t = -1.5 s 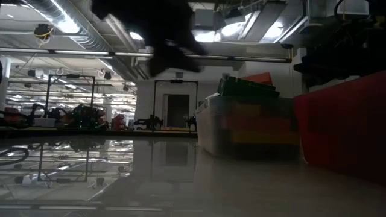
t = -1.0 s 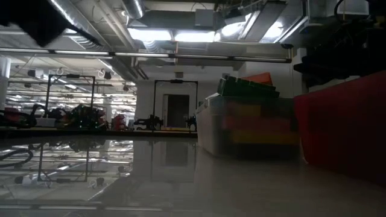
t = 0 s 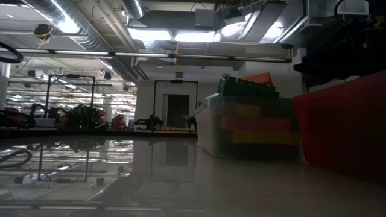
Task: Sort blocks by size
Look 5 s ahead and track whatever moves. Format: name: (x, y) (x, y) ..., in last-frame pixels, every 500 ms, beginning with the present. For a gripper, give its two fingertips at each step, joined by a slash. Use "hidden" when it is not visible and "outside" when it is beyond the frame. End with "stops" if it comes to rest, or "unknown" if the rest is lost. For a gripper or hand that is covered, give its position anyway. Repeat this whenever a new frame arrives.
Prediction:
small dark green block: hidden hidden hidden (128, 28) (279, 35) (343, 41) hidden hidden hidden hidden hidden
robot's left gripper: outside outside outside (126, 42)/(129, 29) outside outside outside outside outside outside outside
robot's right gripper: (305, 62)/(297, 69) (305, 62)/(297, 69) (305, 62)/(297, 69) (305, 62)/(297, 69) (305, 62)/(297, 69) (305, 62)/(297, 69) (305, 62)/(297, 69) (305, 62)/(297, 69) (302, 55)/(296, 68) (326, 20)/(310, 41) outside/(330, 23)

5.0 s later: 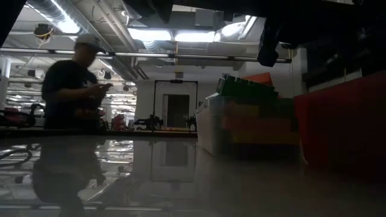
robot's left gripper: outside outside outside outside outside outside outside outside outside (118, 20)/(115, 10) (103, 34)/(97, 24)
robot's right gripper: outside/(330, 23) outside/(300, 16) (331, 2)/(295, 21) (356, 15)/(317, 36) (382, 26)/(336, 46) outside/(344, 30) outside outside outside outside outside

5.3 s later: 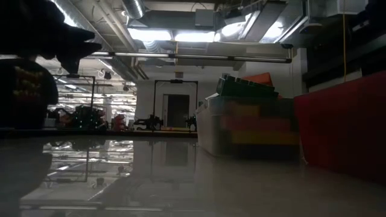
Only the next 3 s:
robot's left gripper: (100, 45)/(95, 37) (100, 48)/(94, 40) (99, 56)/(93, 49) stops
robot's right gripper: outside outside/(358, 4) outside/(356, 16) (338, 38)/(316, 51) (304, 69)/(297, 76) stops

